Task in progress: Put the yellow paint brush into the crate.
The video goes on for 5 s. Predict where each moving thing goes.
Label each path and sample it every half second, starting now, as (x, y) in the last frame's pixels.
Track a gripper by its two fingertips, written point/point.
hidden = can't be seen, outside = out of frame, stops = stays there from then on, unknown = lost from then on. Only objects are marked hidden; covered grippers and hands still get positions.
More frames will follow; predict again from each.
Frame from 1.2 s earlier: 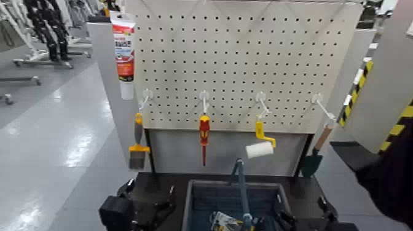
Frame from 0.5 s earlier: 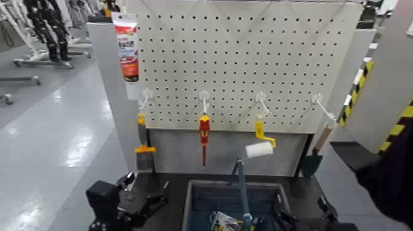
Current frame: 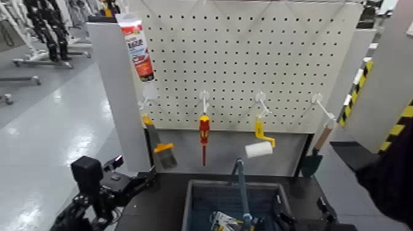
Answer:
yellow and gray paint brush: (159, 144) (139, 145) (148, 145) (154, 145) (149, 145) (158, 145) (154, 147) (154, 148) (153, 145) (160, 144) (185, 160)
robot's left gripper: (122, 161)/(155, 170) (116, 147)/(146, 158) (122, 138)/(147, 151) (132, 131)/(154, 145) (144, 128)/(163, 142) (154, 129)/(163, 136) (158, 131)/(159, 131) (159, 130)/(160, 131) (157, 128)/(158, 128) (157, 121)/(158, 122) (183, 137)/(184, 137)

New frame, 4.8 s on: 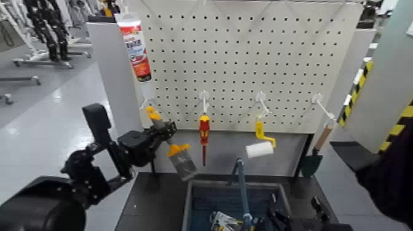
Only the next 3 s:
yellow and gray paint brush: (174, 146) (203, 181) (209, 196) (214, 211) (215, 205) (215, 200) (215, 199)
robot's left gripper: (171, 125)/(173, 125) (199, 157)/(200, 158) (217, 181)/(218, 181) (219, 194)/(226, 196) (196, 174)/(218, 182) (173, 161)/(202, 173) (147, 170)/(180, 180)

